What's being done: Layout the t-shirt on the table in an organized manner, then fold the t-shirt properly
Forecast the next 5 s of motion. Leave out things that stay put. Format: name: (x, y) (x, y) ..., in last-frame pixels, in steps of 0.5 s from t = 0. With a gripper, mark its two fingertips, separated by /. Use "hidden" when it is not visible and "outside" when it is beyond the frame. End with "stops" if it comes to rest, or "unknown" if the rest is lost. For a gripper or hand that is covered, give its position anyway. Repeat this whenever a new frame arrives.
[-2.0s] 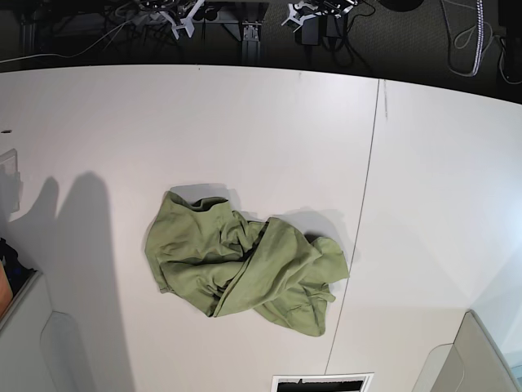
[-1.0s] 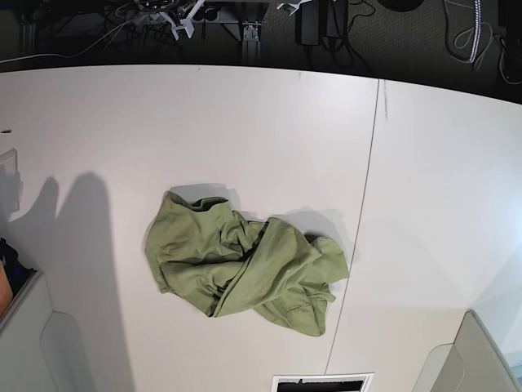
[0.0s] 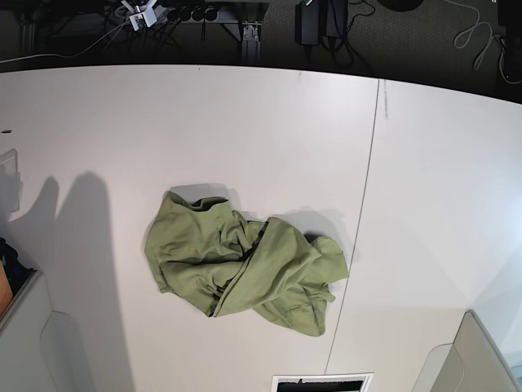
green t-shirt: (245, 263) (245, 263) (245, 263) (245, 263) (245, 263) (245, 263) (245, 263) (245, 263) (245, 263) (244, 265) (192, 248)
robot's left gripper: outside (358, 44)/(345, 37) (390, 134)/(375, 125) (405, 197)/(389, 187) (400, 181)/(386, 171) (400, 176)/(386, 166) (399, 177)/(385, 167) (397, 183)/(382, 173) (407, 186)/(392, 177) stops
robot's right gripper: outside/(171, 1) (171, 45)/(164, 48) (175, 90)/(170, 93) (184, 85)/(179, 87) (170, 97)/(161, 100) (163, 132)/(155, 136) (161, 191)/(123, 204) (146, 218)/(139, 219) (177, 251)/(151, 254) (207, 232)/(190, 237) (112, 241)/(111, 241)

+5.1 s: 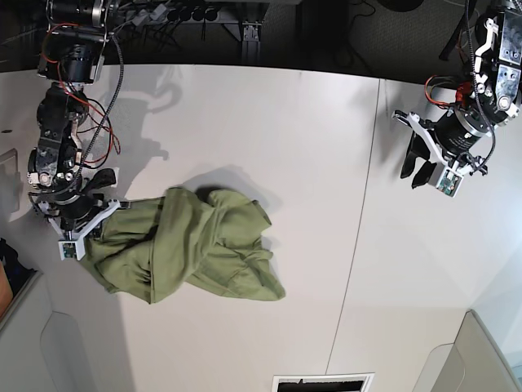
green t-shirt: (181, 244) (171, 243) (170, 241) (170, 240) (169, 235) (166, 211) (166, 188) (173, 191) (180, 194) (200, 202) (230, 214)
robot's left gripper: (407, 186)/(392, 177) (405, 186)/(390, 178) (405, 186)/(390, 178) (405, 186)/(390, 178) (405, 186)/(390, 178) (393, 231)/(375, 219) (267, 236)/(252, 219) (235, 225)/(223, 209) (263, 237)/(250, 222) (307, 243)/(293, 230) (322, 244)/(309, 231)
robot's right gripper: (100, 241)/(98, 241) (172, 255)/(152, 254) (169, 245)/(149, 243) (173, 230)/(154, 228) (160, 235)/(158, 235) (128, 159)/(126, 159) (131, 118)/(112, 118) (127, 132)/(107, 131) (122, 165)/(122, 165) (148, 132)/(147, 132) (173, 154)/(173, 154)

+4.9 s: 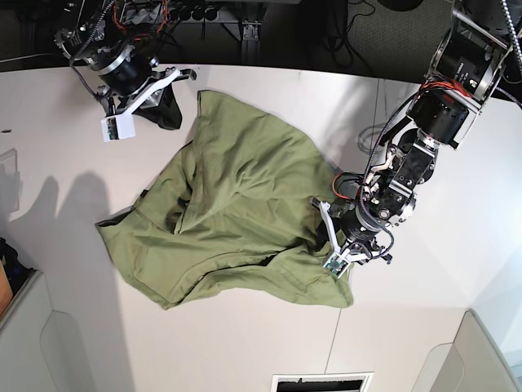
green t-shirt: (230, 214) (230, 214) (232, 215) (222, 208) (213, 201) (204, 194) (203, 194) (206, 196) (207, 196) (206, 193) (201, 188)
robot's left gripper: (322, 244)/(309, 231) (323, 243)/(309, 230) (323, 243)/(310, 230) (347, 251)/(332, 241) (366, 249)/(350, 244) (356, 284)/(340, 278) (315, 299)/(299, 290) (255, 289)/(241, 273) (247, 270)/(235, 255) (280, 291)/(277, 288) (349, 303)/(346, 300)
robot's right gripper: (174, 136)/(173, 136) (183, 201)/(159, 200) (228, 216)/(218, 217) (215, 202)/(215, 202) (160, 144)/(159, 144) (85, 113)/(85, 113) (80, 142)/(58, 137) (140, 165)/(115, 163) (178, 145)/(162, 144) (166, 136)/(165, 136) (134, 127)/(133, 127)

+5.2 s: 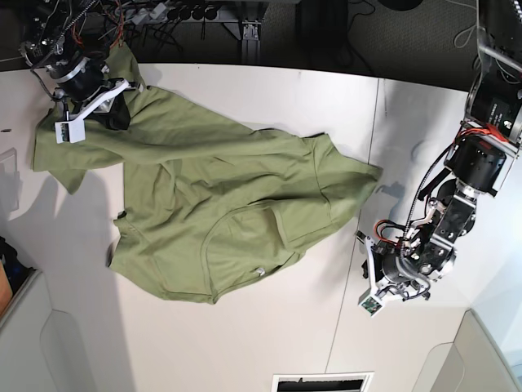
green t-shirt: (198, 185) (198, 185) (196, 184) (194, 184) (195, 183) (210, 180) (257, 185) (219, 191) (199, 203) (192, 205) (191, 204)
robot's left gripper: (365, 285)/(357, 277) (381, 239)/(368, 227) (365, 187)/(349, 171) (350, 196)/(335, 182) (350, 189)/(348, 187) (385, 188)/(384, 187) (454, 266)/(453, 265) (360, 340)/(358, 339) (270, 363)/(268, 361) (269, 353)/(249, 344) (373, 290)/(355, 280)
robot's right gripper: (123, 134)/(118, 134) (113, 133)/(98, 134) (88, 75)/(61, 73) (100, 85)/(77, 80) (102, 86)/(101, 86) (102, 86)/(101, 86) (80, 95)/(79, 95) (36, 184)/(35, 184) (20, 206)/(19, 206) (37, 212)/(17, 201) (42, 129)/(22, 120)

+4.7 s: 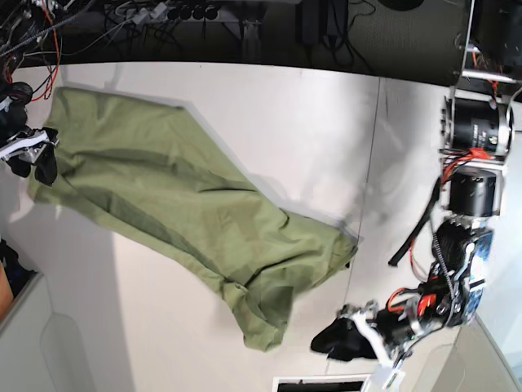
green t-shirt: (191, 204) (191, 204) (189, 204) (193, 199) (179, 202) (179, 202) (179, 202) (188, 195) (205, 194) (225, 196) (226, 198)
robot's left gripper: (327, 357)/(308, 346) (367, 260)/(350, 248) (349, 271)/(329, 259) (357, 259)/(356, 259) (363, 283)/(362, 282) (343, 236)/(327, 223) (322, 234)/(321, 233) (349, 245)/(348, 245) (386, 298)/(385, 297) (345, 249)/(332, 239) (355, 187)/(343, 172)
robot's right gripper: (41, 182)/(21, 174) (48, 108)/(28, 100) (67, 112)/(48, 103) (91, 114)/(90, 114) (29, 142)/(28, 141) (45, 138)/(26, 132) (59, 112)/(43, 103) (71, 116)/(70, 115) (20, 151)/(19, 151) (55, 168)/(38, 161) (42, 137)/(26, 129)

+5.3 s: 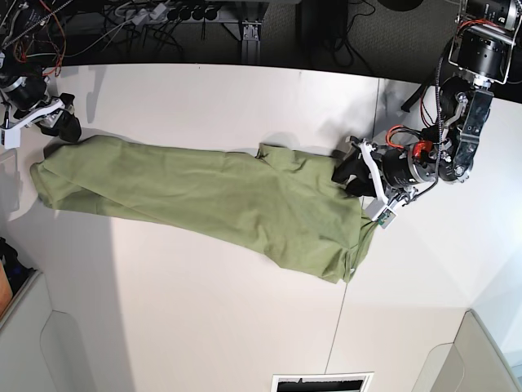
green t-shirt: (225, 199) (225, 199) (235, 190) (244, 183) (242, 182) (231, 173) (213, 158) (206, 150) (207, 148) (208, 147) (219, 160)
robot's left gripper: (343, 190)/(328, 176) (330, 182)/(329, 181) (338, 123)/(338, 122) (331, 97)/(330, 96) (337, 89)/(337, 88) (341, 92)/(340, 91) (355, 88)/(355, 87) (358, 89)/(358, 88) (359, 91)/(359, 90) (374, 105)/(373, 104) (427, 169)/(426, 169)
robot's right gripper: (69, 145)/(53, 138) (81, 165)/(80, 165) (53, 125)/(53, 125) (57, 149)/(41, 145) (69, 166)/(55, 159) (66, 175)/(65, 175) (42, 106)/(41, 106) (41, 134)/(23, 132) (28, 169)/(9, 165) (113, 214)/(113, 214) (103, 226)/(103, 226)

